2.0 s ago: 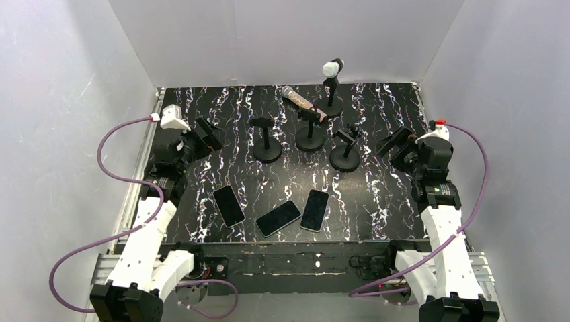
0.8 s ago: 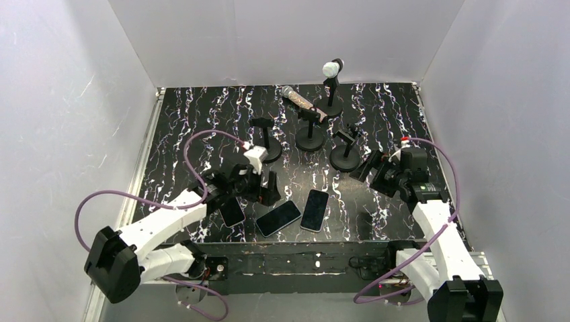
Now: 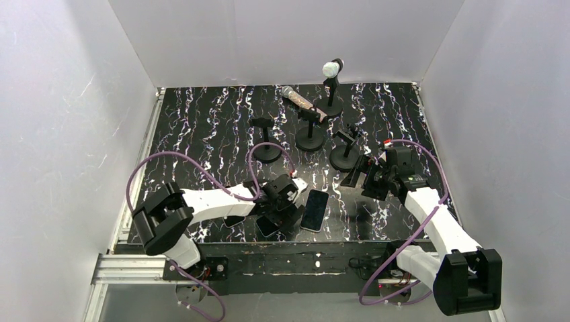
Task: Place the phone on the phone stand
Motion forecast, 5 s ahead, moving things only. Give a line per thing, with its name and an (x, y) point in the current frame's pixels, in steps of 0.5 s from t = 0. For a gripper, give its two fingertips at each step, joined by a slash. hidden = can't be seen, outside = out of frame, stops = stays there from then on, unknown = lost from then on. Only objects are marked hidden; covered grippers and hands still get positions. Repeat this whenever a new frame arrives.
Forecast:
black phone with blue edge: (278, 219) (278, 219) (281, 209) (285, 201) (294, 199) (296, 196) (291, 191) (288, 188) (284, 187) (280, 187) (279, 187)
robot's left gripper: (271, 210)/(289, 227) (277, 208)/(291, 221) (273, 200)/(288, 213) (281, 188)/(291, 196) (284, 191)/(303, 204) (284, 197)/(307, 207) (260, 190)/(283, 189) (259, 186)/(280, 184) (256, 185)/(277, 183) (246, 178)/(269, 176) (247, 185)/(270, 185)
robot's right gripper: (342, 183)/(362, 193) (342, 182)/(361, 191) (332, 182)/(351, 188) (315, 177)/(331, 180) (318, 176)/(335, 179) (320, 180)/(338, 183) (304, 187)/(320, 188) (293, 181)/(308, 181) (284, 191)/(298, 190) (275, 201)/(289, 200) (291, 199)/(306, 197)

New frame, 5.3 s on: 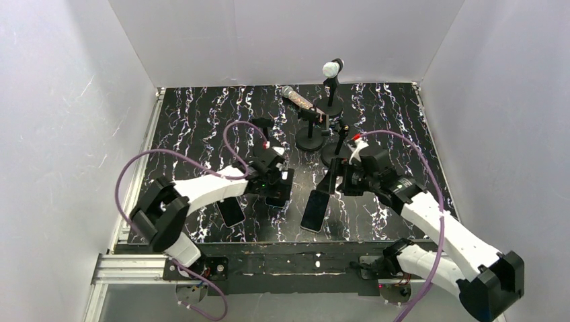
black phone with blue edge: (280, 188) (281, 187) (280, 188) (277, 191) (283, 192) (291, 195) (293, 195) (295, 191) (298, 185) (309, 180) (320, 178)
robot's left gripper: (264, 191)/(287, 196) (268, 190)/(291, 196) (271, 190)/(287, 195) (264, 190)/(280, 196) (271, 191)/(287, 199) (281, 189)/(296, 199) (280, 188)/(296, 198) (280, 186)/(297, 196) (270, 160)/(295, 169) (240, 129)/(264, 133) (241, 128)/(252, 125)
robot's right gripper: (317, 187)/(336, 189) (322, 185)/(342, 187) (320, 188)/(340, 190) (318, 185)/(336, 188) (309, 179)/(324, 181) (299, 176)/(309, 179) (298, 173)/(302, 175) (297, 171)/(298, 171) (305, 169)/(306, 168) (321, 165)/(322, 164) (329, 165)/(330, 164)

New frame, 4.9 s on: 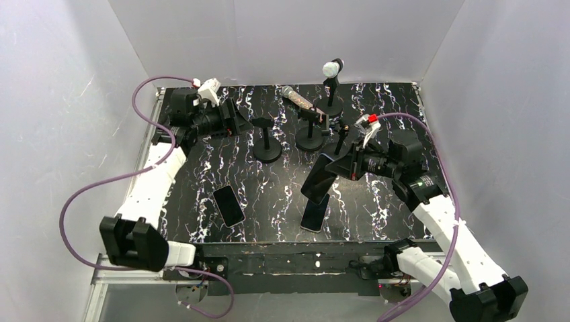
black phone with blue edge: (320, 178) (321, 177) (320, 177) (320, 178) (320, 176) (321, 175) (321, 175) (322, 174) (321, 168) (312, 160) (304, 155)
black round-base phone stand: (266, 141) (266, 141) (266, 141) (267, 142) (274, 155) (274, 168) stops
robot's left gripper: (237, 129)/(253, 127) (244, 121)/(253, 119) (245, 122)/(252, 121) (252, 129)/(253, 129) (262, 141)/(262, 142) (259, 160)/(260, 161) (257, 157)/(269, 160) (251, 148)/(268, 152) (252, 151)/(260, 152) (254, 155)/(260, 156) (257, 154)/(260, 154)
robot's right gripper: (326, 166)/(328, 165) (328, 166)/(329, 165) (327, 164)/(328, 163) (327, 164)/(328, 163) (327, 162)/(328, 162) (328, 161)/(329, 160) (329, 161)/(330, 161) (330, 162)/(331, 162) (328, 153)/(329, 152) (316, 142)/(317, 141) (309, 139)/(309, 138)

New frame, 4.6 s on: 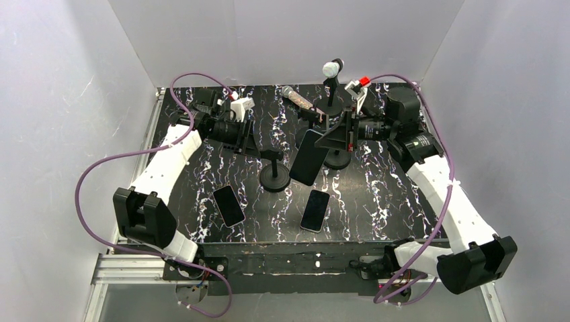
black phone with blue edge: (309, 157) (303, 155) (293, 153) (278, 153) (269, 159) (265, 162) (263, 159) (263, 157) (266, 155) (267, 152) (267, 147)
robot's left gripper: (254, 155)/(260, 156) (257, 154)/(260, 155) (259, 153)/(259, 153) (261, 153)/(261, 153) (261, 153)/(261, 153) (261, 153)/(261, 153) (261, 154)/(261, 154) (260, 154)/(260, 154) (257, 151)/(258, 151) (256, 147)/(256, 147) (254, 143)/(255, 144)
robot's right gripper: (316, 142)/(316, 141) (308, 140)/(308, 138) (299, 138)/(300, 136) (278, 138)/(278, 137) (270, 148)/(269, 146) (266, 149)/(265, 147) (263, 147)/(262, 145) (264, 147)/(263, 145) (266, 142)/(266, 140) (268, 138)/(268, 136) (269, 135)/(270, 133)

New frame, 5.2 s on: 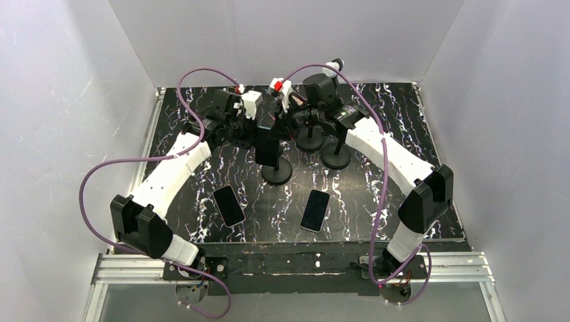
black phone with blue edge: (268, 146) (270, 141) (270, 139) (269, 139) (269, 137) (269, 133) stops
black round-base phone stand: (275, 162) (273, 158) (275, 156) (275, 156) (276, 155) (278, 153) stops
robot's left gripper: (254, 143)/(255, 143) (253, 140)/(254, 140) (254, 139)/(254, 139) (253, 139)/(254, 139) (255, 140)/(256, 140) (254, 145)/(262, 148) (238, 135)/(259, 139) (238, 131)/(259, 135) (239, 131)/(259, 135) (238, 133)/(259, 137) (234, 134)/(256, 139)
robot's right gripper: (269, 135)/(270, 133) (273, 129)/(275, 128) (272, 128)/(274, 126) (271, 127)/(272, 126) (271, 128)/(272, 126) (273, 121)/(275, 120) (273, 121)/(275, 120) (275, 121)/(277, 119) (276, 121)/(277, 120) (279, 133)/(293, 123) (301, 140)/(315, 132)

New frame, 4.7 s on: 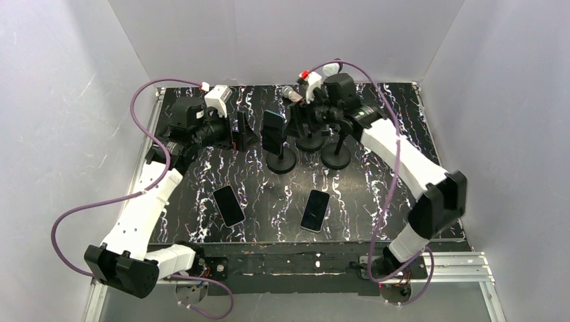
black phone with blue edge: (273, 132) (273, 132) (273, 132) (273, 132) (273, 132) (271, 132) (264, 131) (247, 132) (238, 133) stops
black round-base phone stand: (280, 151) (280, 151) (280, 151) (280, 151) (279, 151) (277, 151) (271, 149) (257, 150) (249, 150) stops
black round-base clamp stand: (310, 131) (310, 131) (310, 131) (310, 131) (310, 131) (310, 131) (308, 130) (295, 132) (286, 134) stops
black stand with angled clamp: (337, 148) (337, 148) (337, 146) (337, 142) (337, 136) (337, 131) stops
robot's left gripper: (237, 134)/(259, 139) (233, 134)/(255, 139) (230, 137)/(253, 142) (223, 138)/(248, 143) (222, 138)/(247, 143) stops
robot's right gripper: (284, 131)/(299, 120) (301, 156)/(315, 150) (301, 174)/(312, 178) (295, 164)/(301, 171) (293, 158)/(299, 165) (291, 157)/(296, 162) (283, 153)/(287, 158) (267, 157)/(271, 162) (260, 159)/(266, 165) (267, 167)/(279, 173) (282, 174)/(298, 176)

